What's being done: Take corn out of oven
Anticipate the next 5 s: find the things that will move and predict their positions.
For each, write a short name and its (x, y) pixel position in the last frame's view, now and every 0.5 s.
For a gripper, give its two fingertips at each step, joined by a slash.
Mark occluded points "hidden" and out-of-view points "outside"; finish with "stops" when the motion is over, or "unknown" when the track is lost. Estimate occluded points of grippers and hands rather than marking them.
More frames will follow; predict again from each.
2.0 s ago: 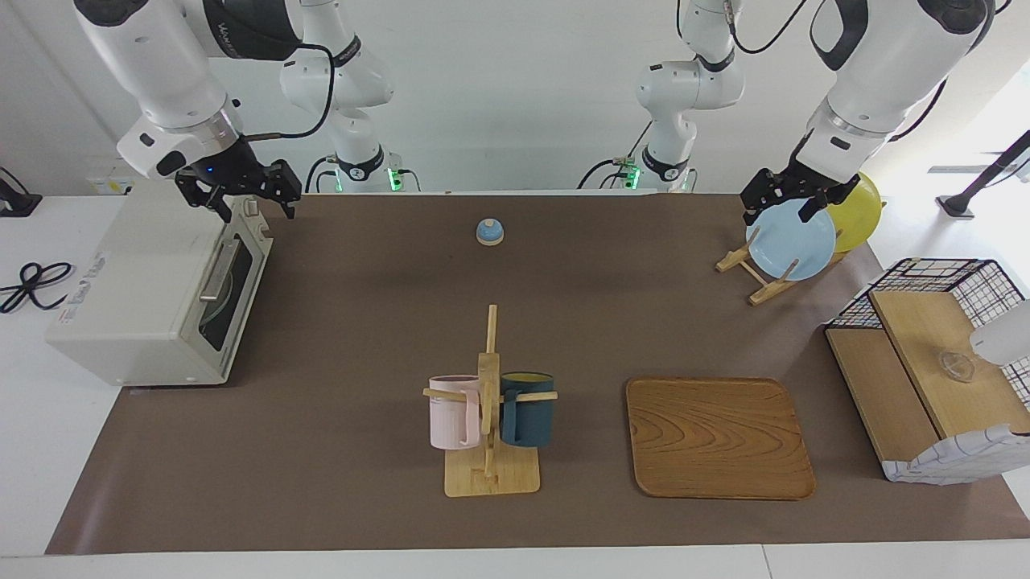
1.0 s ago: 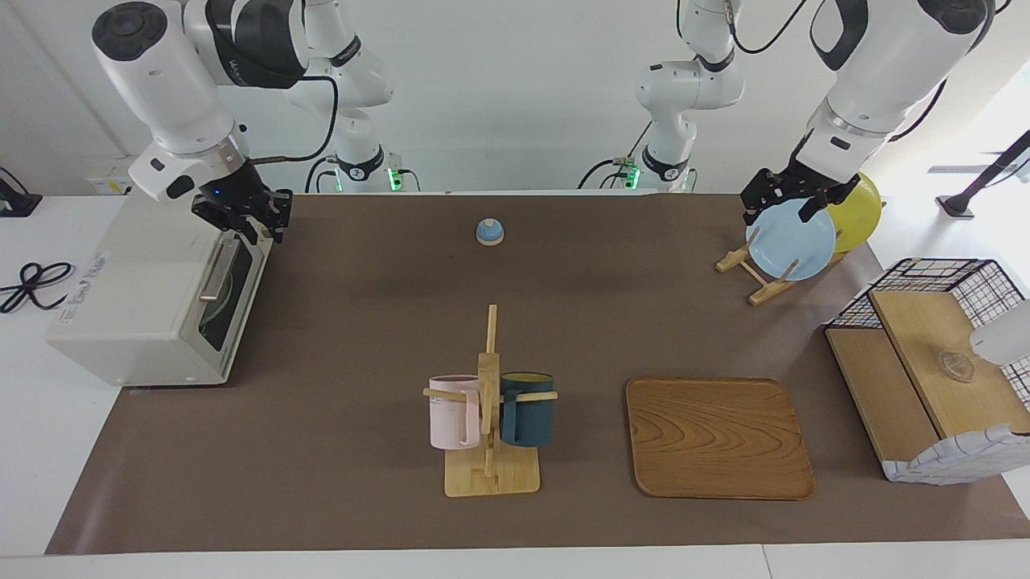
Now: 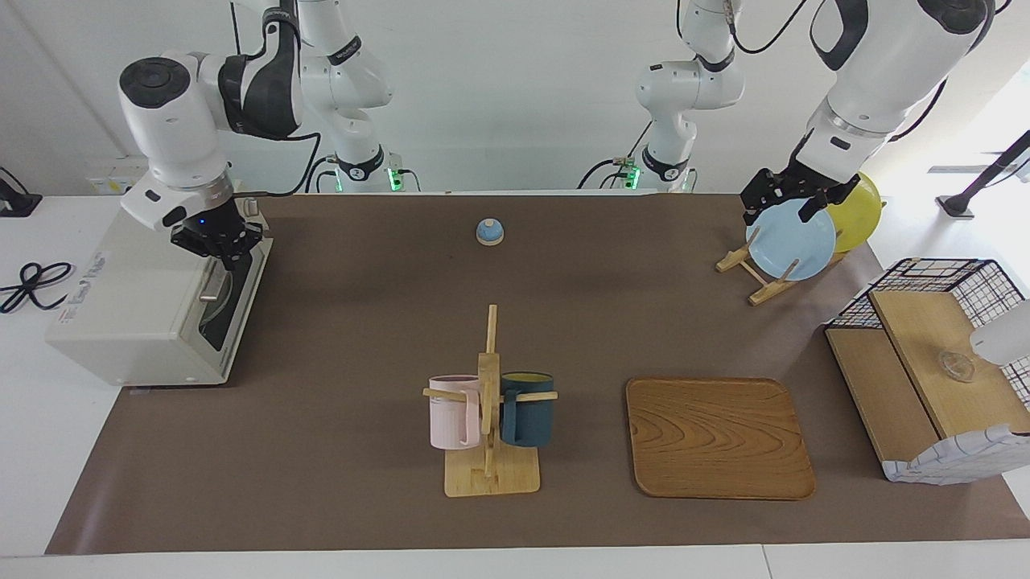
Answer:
toaster oven door: (233, 299) (233, 299) (233, 299) (243, 299) (257, 302) (273, 311) (279, 315) stops
pale green plate: hidden hidden hidden (209, 294) (209, 294) (216, 296) (222, 297) (229, 298) stops
yellow corn cob: hidden hidden hidden (201, 289) (201, 289) (212, 291) (221, 292) stops
robot's right gripper: (222, 266)/(223, 266) (217, 265)/(218, 265) (222, 267)/(222, 267) (256, 275)/(256, 274) (294, 298)/(294, 298) (314, 320)/(315, 320) (324, 328)/(324, 328) (342, 329)/(342, 329) (339, 313)/(341, 313) (272, 292)/(297, 293) (270, 291)/(292, 292)

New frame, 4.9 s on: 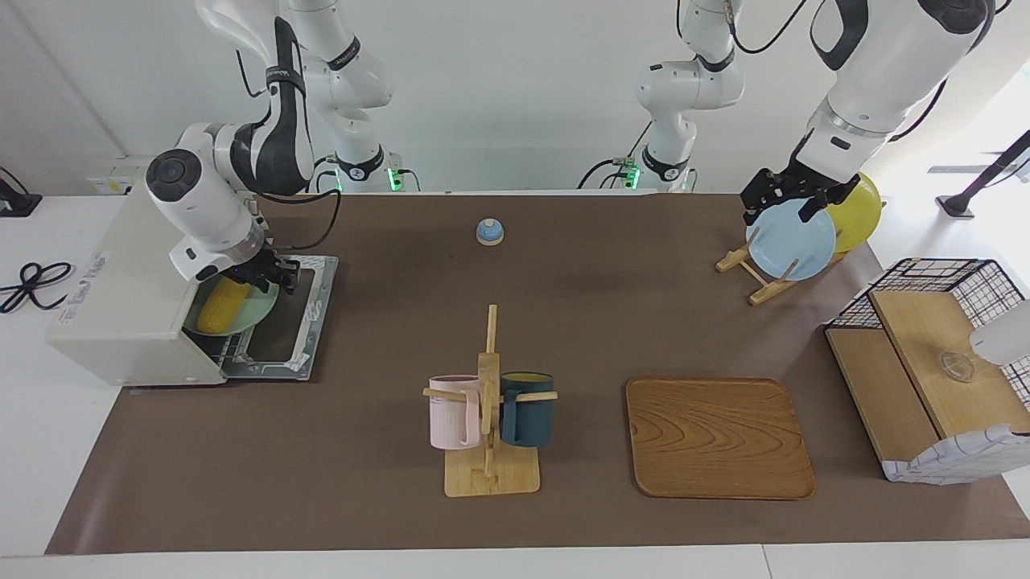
pale green plate: (232, 298) (233, 296) (246, 295) (307, 283) (393, 274) (454, 281) (481, 300) (491, 307) stops
yellow corn cob: (227, 296) (229, 295) (239, 293) (297, 280) (384, 271) (447, 278) (481, 299) (488, 307) stops
robot's left gripper: (751, 223)/(802, 219) (751, 223)/(802, 219) (752, 223)/(803, 219) (756, 224)/(807, 220) (763, 234)/(814, 230) (767, 249)/(818, 246) (770, 255)/(821, 252) (760, 257)/(811, 257) (675, 268)/(725, 277) (559, 277)/(605, 291) (491, 282)/(532, 300)
robot's right gripper: (267, 290)/(291, 291) (272, 289)/(288, 289) (279, 285)/(282, 285) (344, 271)/(345, 271) (467, 270)/(468, 270) (527, 299)/(528, 299) (535, 304)/(540, 305) (510, 302)/(513, 302) (407, 291)/(407, 291) (360, 292)/(360, 292) (336, 290)/(337, 290)

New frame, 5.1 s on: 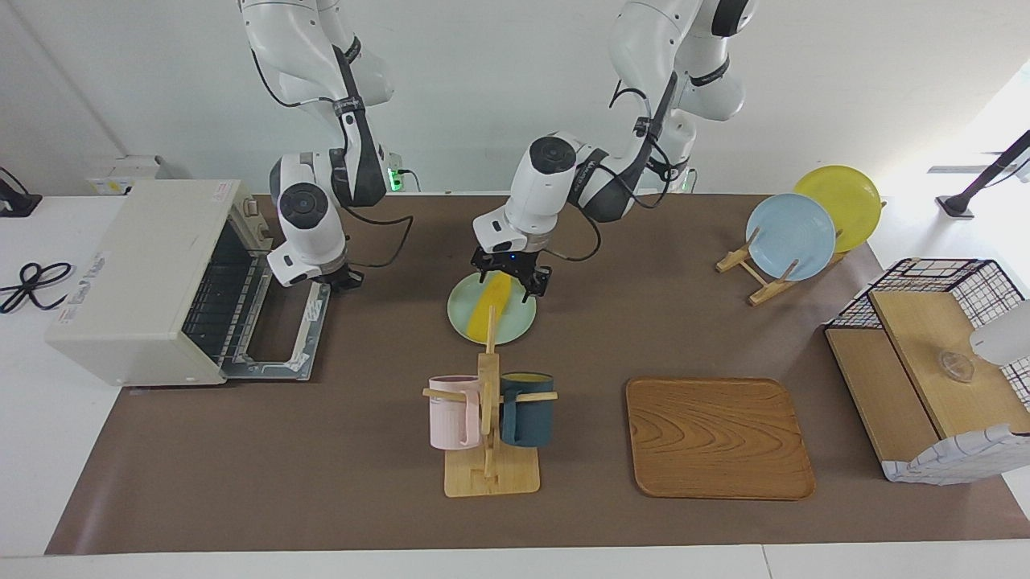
toaster oven door: (283, 317) (276, 313) (260, 304) (239, 300) stops
yellow corn cob: (489, 306) (489, 306) (488, 306) (486, 309) (537, 316) (643, 343) (723, 382) (727, 435) stops
robot's left gripper: (483, 285)/(522, 303) (471, 301)/(510, 315) (467, 300)/(504, 314) (475, 308)/(498, 315) (527, 310)/(554, 314) (675, 359)/(702, 358) (709, 425)/(736, 422) (713, 441)/(739, 437) (713, 438)/(761, 436) (746, 358)/(800, 355) (783, 230)/(837, 225)
robot's right gripper: (336, 290)/(336, 290) (320, 274)/(320, 274) (280, 248)/(280, 248) (238, 237)/(238, 237) (234, 217)/(242, 219) (245, 202)/(276, 204) (245, 193)/(302, 193) (246, 202)/(303, 201) (243, 208)/(301, 208) (232, 208)/(290, 208) (232, 207)/(290, 207)

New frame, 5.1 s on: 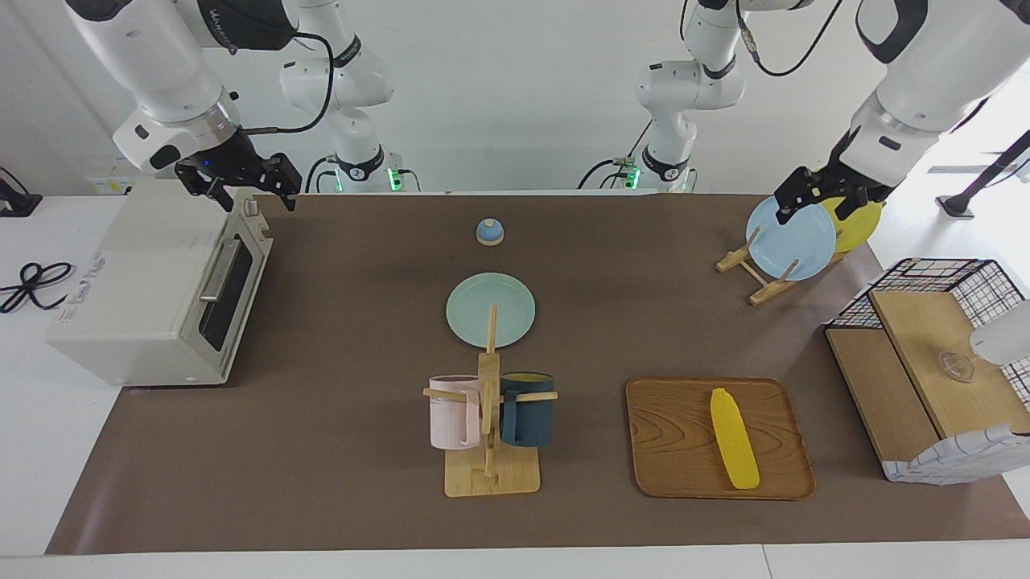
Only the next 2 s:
robot's left gripper: (785, 216)/(840, 211) (776, 183)/(829, 179) (772, 200)/(823, 195) (771, 215)/(822, 210) (770, 222)/(821, 217)

